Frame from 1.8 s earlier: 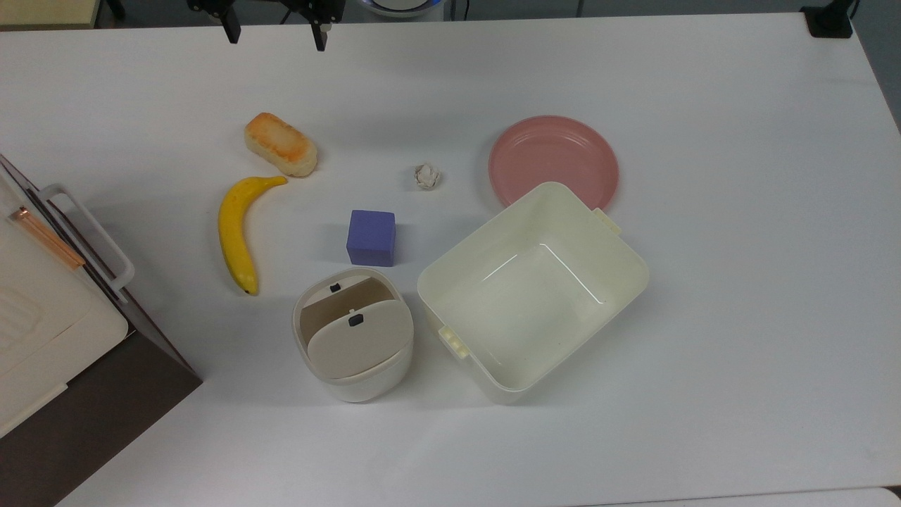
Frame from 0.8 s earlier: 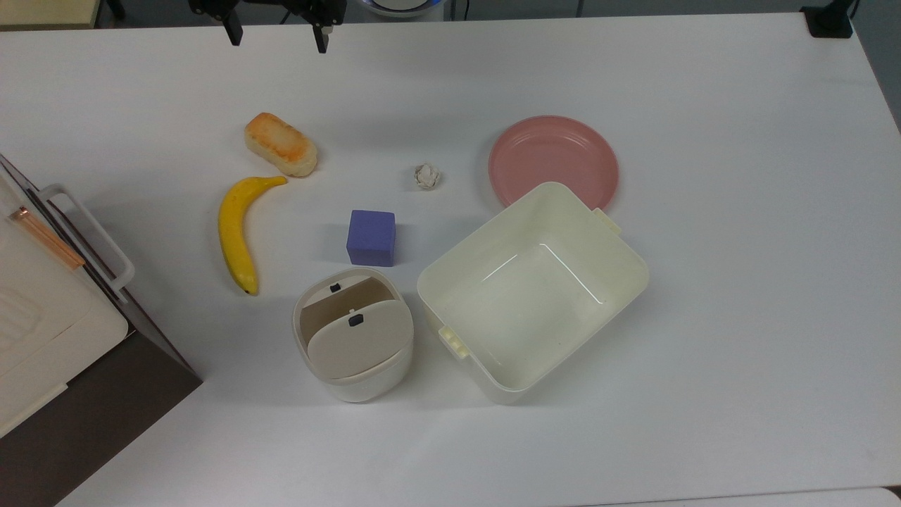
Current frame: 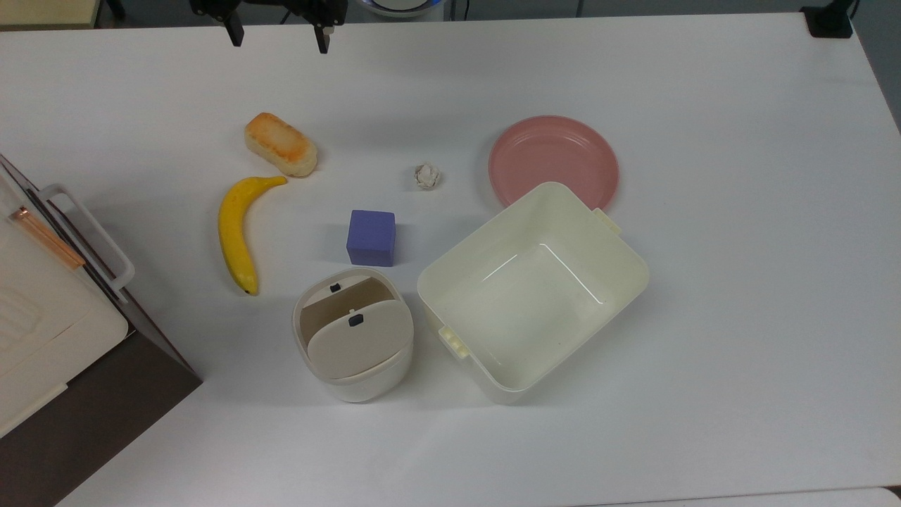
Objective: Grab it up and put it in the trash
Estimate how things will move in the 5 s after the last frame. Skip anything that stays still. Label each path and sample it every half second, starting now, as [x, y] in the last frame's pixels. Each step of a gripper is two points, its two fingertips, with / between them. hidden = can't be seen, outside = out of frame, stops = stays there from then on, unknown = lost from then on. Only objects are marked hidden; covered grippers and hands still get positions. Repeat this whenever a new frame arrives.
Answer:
gripper: [244, 42]/[322, 48] [244, 42]/[322, 48] [244, 42]/[322, 48] [247, 42]/[325, 49] [251, 44]/[329, 49] [252, 45]/[330, 51] [324, 123]/[393, 129] [344, 158]/[406, 165] [355, 139]/[413, 143] [375, 141]/[429, 141] [391, 156]/[441, 151]

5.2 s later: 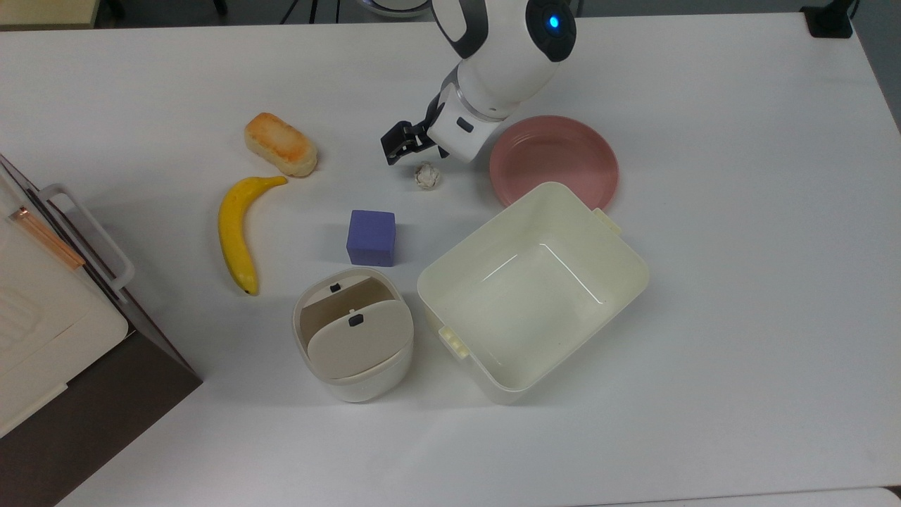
crumpled white paper ball: [427, 176] [427, 176] [425, 177] [419, 178] [411, 180] [380, 156] [343, 137] [342, 193] [348, 265] [334, 277] hidden
gripper: [392, 159]/[441, 153] [395, 170]/[444, 164] [397, 175]/[443, 169] [408, 177]/[431, 173] [417, 177]/[423, 175] [380, 147]/[387, 143] [343, 130]/[353, 126] [326, 175]/[337, 174] [344, 257]/[354, 259] [331, 266]/[341, 270] [310, 258]/[364, 277]

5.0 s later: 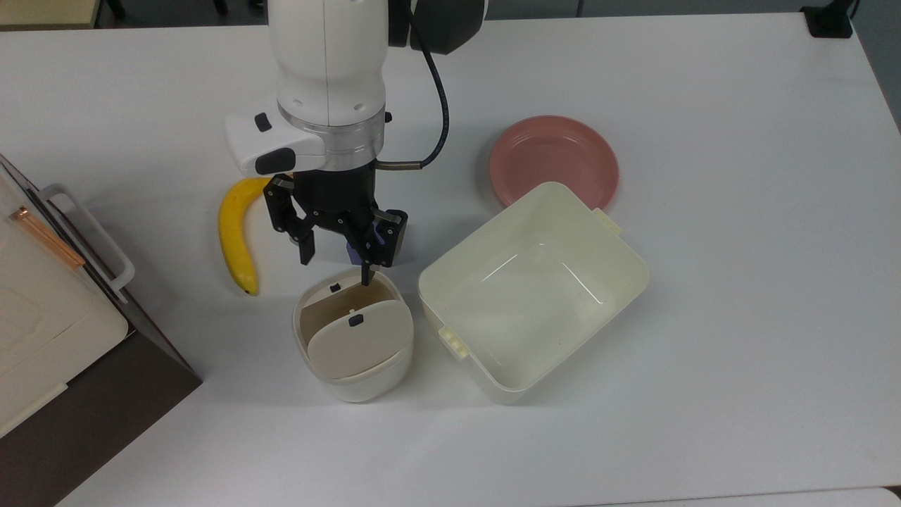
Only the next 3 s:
gripper: [311, 259]/[363, 277] [280, 229]/[356, 243] [272, 189]/[351, 186] [210, 95]/[294, 98] [220, 36]/[303, 41] [258, 29]/[336, 35] [273, 43]/[350, 51]

